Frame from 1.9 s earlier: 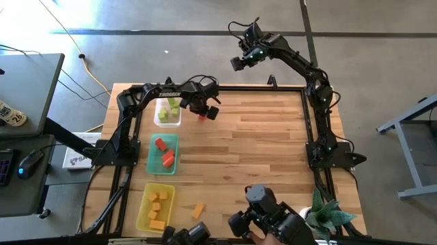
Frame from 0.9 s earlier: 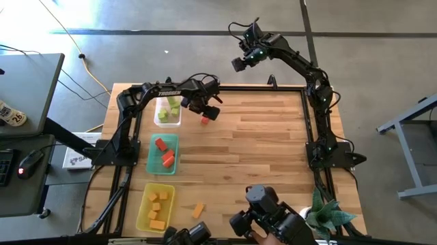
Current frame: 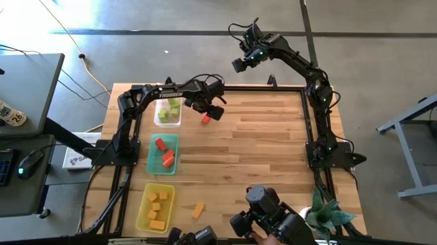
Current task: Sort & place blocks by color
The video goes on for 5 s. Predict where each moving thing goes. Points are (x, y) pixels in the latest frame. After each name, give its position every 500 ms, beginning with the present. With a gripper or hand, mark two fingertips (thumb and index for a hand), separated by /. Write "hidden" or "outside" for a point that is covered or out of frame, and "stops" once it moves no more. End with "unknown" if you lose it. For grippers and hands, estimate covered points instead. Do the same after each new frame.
human hand: (252, 233)/(267, 230) (251, 234)/(265, 231) (249, 235)/(265, 232) (249, 235)/(264, 233) (248, 237)/(263, 235) (247, 240)/(262, 238) outside outside outside outside outside
robot's left gripper: (204, 112)/(210, 115) (203, 114)/(209, 117) (204, 118)/(209, 120) (203, 119)/(207, 122) (202, 119)/(205, 121) (186, 121)/(189, 124) (170, 136)/(173, 140) (160, 145)/(163, 149) (160, 140)/(163, 147) (160, 147)/(162, 154) (155, 156)/(157, 164)
robot's right gripper: (237, 69)/(244, 66) (236, 69)/(244, 67) (235, 70)/(243, 67) (235, 70)/(243, 68) (235, 70)/(243, 68) (233, 74)/(240, 70) (227, 84)/(233, 80) (222, 94)/(228, 90) (219, 117)/(226, 112) (217, 139)/(224, 133) (210, 159)/(217, 152)

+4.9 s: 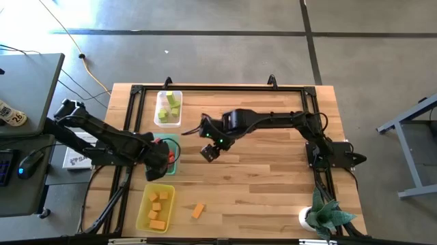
robot's left gripper: (157, 154)/(159, 162) (149, 164)/(151, 172) (145, 169)/(148, 176) (144, 170)/(148, 177) (144, 170)/(149, 176) (145, 169)/(150, 174) (146, 167)/(151, 173) (147, 167)/(152, 172) stops
robot's right gripper: (213, 155)/(221, 148) (194, 175)/(197, 164) (183, 186)/(179, 173) (187, 204)/(180, 192) (197, 215)/(188, 206) (201, 215)/(193, 207) (203, 212)/(195, 204) (203, 212)/(198, 206) (201, 209)/(198, 205) (195, 197)/(194, 192) (190, 192)/(190, 188)

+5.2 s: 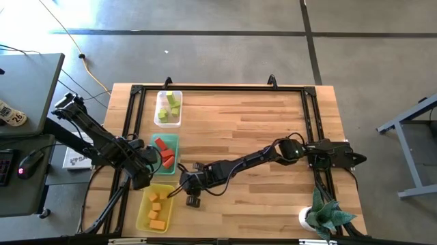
long orange block: hidden (170, 183) (163, 184) (158, 186) (159, 188) (164, 193) stops
robot's left gripper: (149, 164)/(150, 172) (147, 157)/(148, 165) (147, 152)/(148, 160) (147, 152)/(148, 160) (147, 152)/(147, 160) (147, 152)/(147, 160) (154, 160)/(151, 168) (158, 165)/(154, 173) (159, 168)/(154, 175) (163, 168)/(158, 175) (164, 164)/(160, 172)
robot's right gripper: (187, 191)/(188, 186) (173, 188)/(175, 184) (164, 195)/(164, 189) (161, 191)/(162, 186) (161, 192)/(162, 186) (161, 193)/(162, 185) (156, 189)/(156, 179) (155, 174)/(156, 164) (157, 163)/(158, 152) (172, 144)/(174, 132) (205, 127)/(207, 114)

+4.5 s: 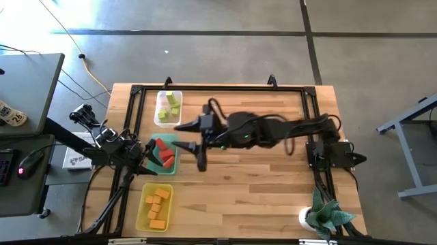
robot's right gripper: (172, 144)/(174, 132) (205, 127)/(207, 114) (230, 132)/(232, 121) (259, 127)/(261, 115) (278, 119)/(280, 108) (281, 124)/(283, 115) (273, 134)/(275, 126) (270, 140)/(272, 133) stops

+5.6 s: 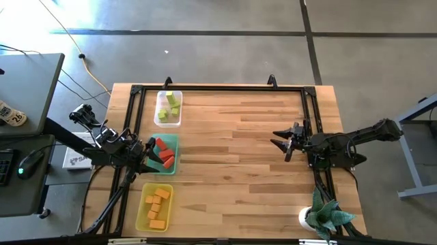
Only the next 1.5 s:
human hand: outside (0, 193)/(5, 186) (7, 170)/(24, 157) (12, 167)/(29, 154)

